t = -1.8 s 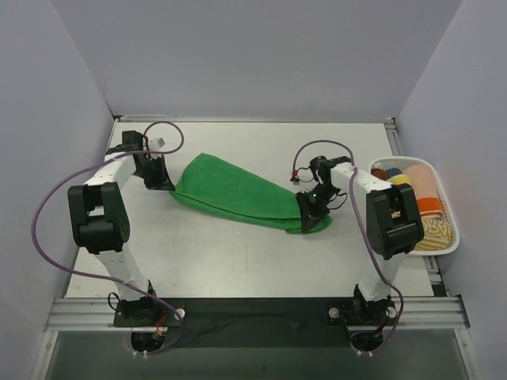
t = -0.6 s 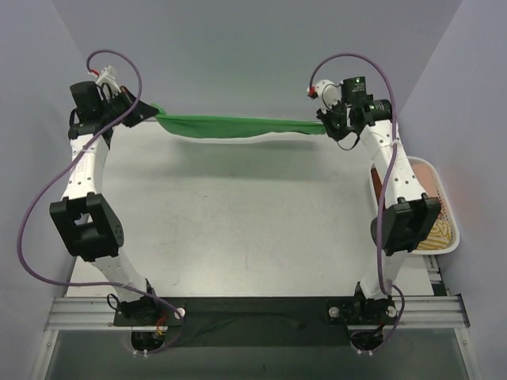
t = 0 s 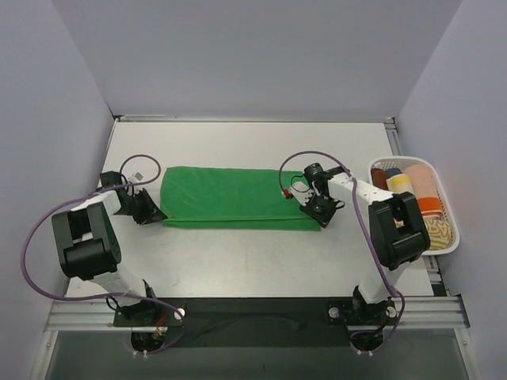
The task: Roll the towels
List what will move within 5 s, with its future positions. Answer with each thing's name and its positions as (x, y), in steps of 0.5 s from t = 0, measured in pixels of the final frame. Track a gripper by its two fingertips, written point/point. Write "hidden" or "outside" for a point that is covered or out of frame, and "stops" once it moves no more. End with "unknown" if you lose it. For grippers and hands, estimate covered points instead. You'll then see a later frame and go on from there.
green towel: (238, 199) (241, 208) (244, 209) (246, 209) (237, 212) (231, 214) (231, 214) (232, 214) (235, 215) stops
robot's left gripper: (165, 218)/(165, 218) (152, 226)/(161, 222) (153, 215)/(163, 216) (171, 224)/(175, 226) (148, 242)/(149, 242) (143, 235)/(151, 237) (137, 240)/(144, 242) (144, 231)/(149, 233) (147, 255)/(149, 256) (148, 251)/(151, 252) (156, 246)/(158, 247)
robot's right gripper: (325, 226)/(326, 224) (331, 243)/(335, 231) (321, 236)/(326, 227) (312, 240)/(318, 236) (313, 245)/(319, 242) (315, 237)/(320, 234) (312, 244)/(316, 241) (312, 238)/(316, 235) (314, 250)/(317, 248) (319, 255)/(322, 253) (319, 255)/(322, 253)

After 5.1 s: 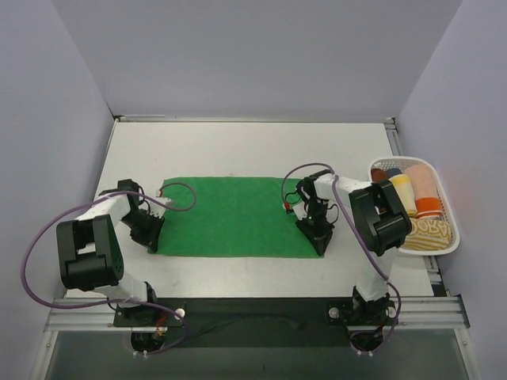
robot's left gripper: (154, 249)/(156, 250) (146, 256)/(148, 257) (138, 203)/(154, 209) (146, 173)/(155, 173) (148, 176)/(158, 176) (154, 180)/(163, 180) (158, 183)/(167, 184) (157, 185)/(163, 186) (163, 185)/(163, 185) (162, 163)/(162, 163) (155, 183)/(155, 183)
robot's right gripper: (319, 255)/(322, 253) (320, 259)/(323, 257) (309, 221)/(320, 213) (318, 176)/(327, 173) (305, 186)/(314, 184) (304, 191)/(307, 190) (305, 191)/(307, 190) (305, 191)/(307, 190) (306, 190)/(308, 190) (311, 175)/(313, 174) (316, 191)/(318, 190)

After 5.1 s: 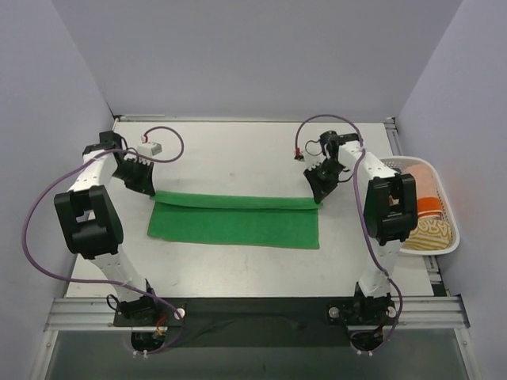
robot's left gripper: (154, 194)/(154, 194) (157, 209)/(157, 209) (157, 209)/(157, 209) (158, 209)/(158, 209) (159, 208)/(159, 208) (158, 207)/(158, 207) (148, 197)/(148, 197) (149, 230)/(149, 230) (148, 223)/(148, 223) stops
robot's right gripper: (316, 203)/(317, 202) (309, 217)/(315, 211) (311, 214)/(315, 210) (313, 221)/(318, 216) (313, 223)/(318, 218) (315, 218)/(316, 217) (316, 213)/(318, 211) (311, 233)/(312, 232) (312, 233)/(314, 232) (314, 230)/(315, 229) (311, 241)/(315, 237)

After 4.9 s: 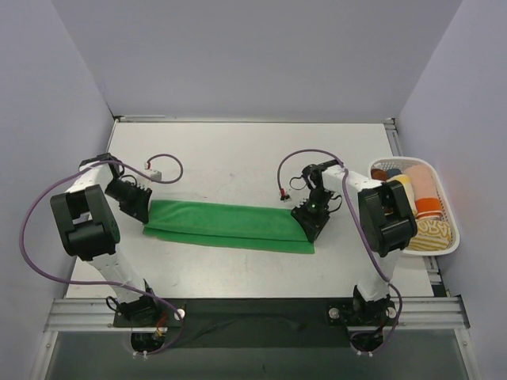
robot's left gripper: (147, 220)/(148, 221) (152, 215)/(156, 218) (165, 219)/(169, 222) (184, 218)/(187, 221) (217, 222)/(219, 225) (224, 231)/(225, 235) (216, 242)/(217, 246) (206, 236)/(208, 240) (199, 235)/(201, 238) (187, 228)/(190, 230) (164, 228)/(167, 229)
robot's right gripper: (311, 241)/(315, 236) (304, 230)/(309, 225) (306, 241)/(309, 237) (307, 243)/(309, 240) (301, 227)/(302, 227) (301, 231)/(303, 230) (302, 232)/(303, 231) (306, 247)/(308, 245) (306, 255)/(309, 252) (306, 263)/(309, 261) (300, 255)/(305, 251)

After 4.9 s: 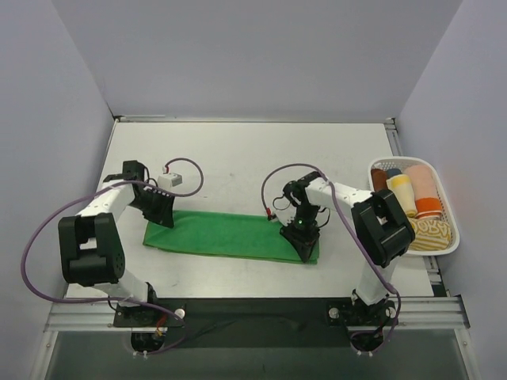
green towel: (232, 236) (232, 237) (240, 220) (240, 220) (240, 220) (240, 220) (241, 220) (248, 220) (245, 220) (237, 221) (231, 221)
robot's left gripper: (170, 224)/(173, 226) (151, 231)/(155, 232) (160, 209)/(164, 209) (163, 213)/(165, 213) (152, 196)/(161, 195) (148, 192)/(161, 194) (149, 198)/(161, 199) (153, 199)/(165, 201) (179, 223)/(185, 225) (177, 230)/(181, 229) (177, 230)/(183, 229)
robot's right gripper: (304, 261)/(307, 257) (300, 259)/(306, 255) (306, 227)/(312, 224) (307, 227)/(313, 225) (312, 211)/(321, 210) (320, 216)/(332, 217) (313, 221)/(323, 221) (318, 222)/(321, 222) (317, 208)/(319, 208) (280, 210)/(283, 209) (251, 216)/(253, 216)

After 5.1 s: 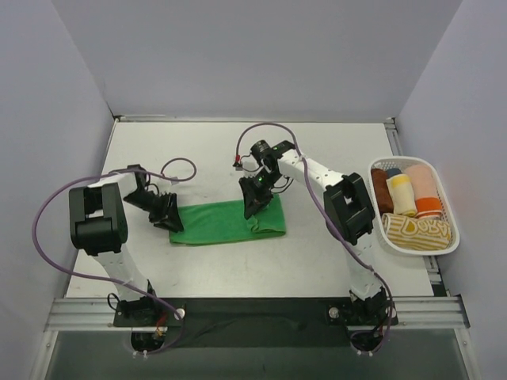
green towel: (230, 221) (228, 222) (228, 222) (228, 222) (228, 221) (227, 221) (227, 221) (231, 218) (236, 216) (239, 215) (241, 216)
robot's left gripper: (178, 230)/(183, 229) (177, 230)/(183, 229) (177, 230)/(183, 229) (176, 231)/(182, 229) (174, 231)/(180, 229) (174, 231)/(180, 229) (180, 218)/(186, 219) (184, 223)/(188, 224) (210, 178)/(216, 181) (229, 217)/(232, 218) (227, 205)/(231, 206)
robot's right gripper: (246, 218)/(248, 217) (240, 224)/(242, 223) (233, 228)/(241, 225) (248, 207)/(255, 204) (253, 213)/(259, 211) (229, 211)/(238, 207) (264, 197)/(269, 196) (272, 232)/(275, 231) (269, 223)/(273, 222) (270, 241)/(273, 241) (265, 257)/(269, 257)

